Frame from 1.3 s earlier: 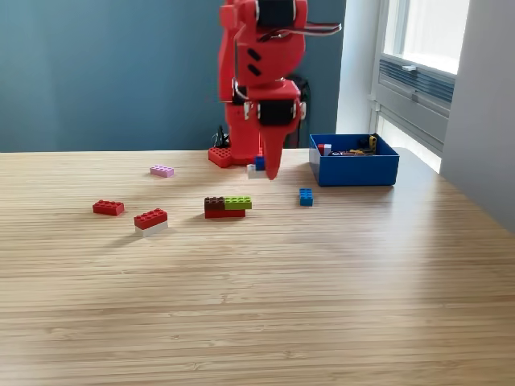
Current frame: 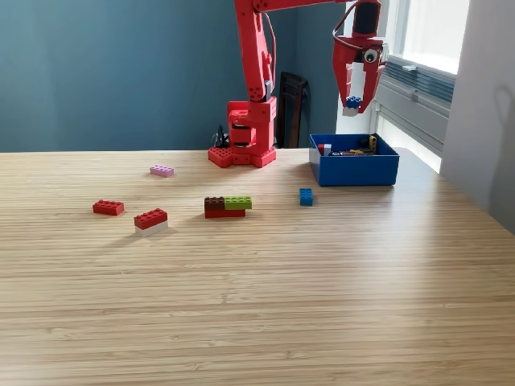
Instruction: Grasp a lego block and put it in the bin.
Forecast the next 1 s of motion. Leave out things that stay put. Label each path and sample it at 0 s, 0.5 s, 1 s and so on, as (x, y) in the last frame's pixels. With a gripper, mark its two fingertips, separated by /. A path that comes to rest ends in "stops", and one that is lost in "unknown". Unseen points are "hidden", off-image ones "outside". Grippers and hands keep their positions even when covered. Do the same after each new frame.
blue and white lego block: (352, 106) (337, 148) (336, 150)
gripper: (352, 112)/(358, 113) (350, 115)/(374, 119) (311, 135)/(315, 138)

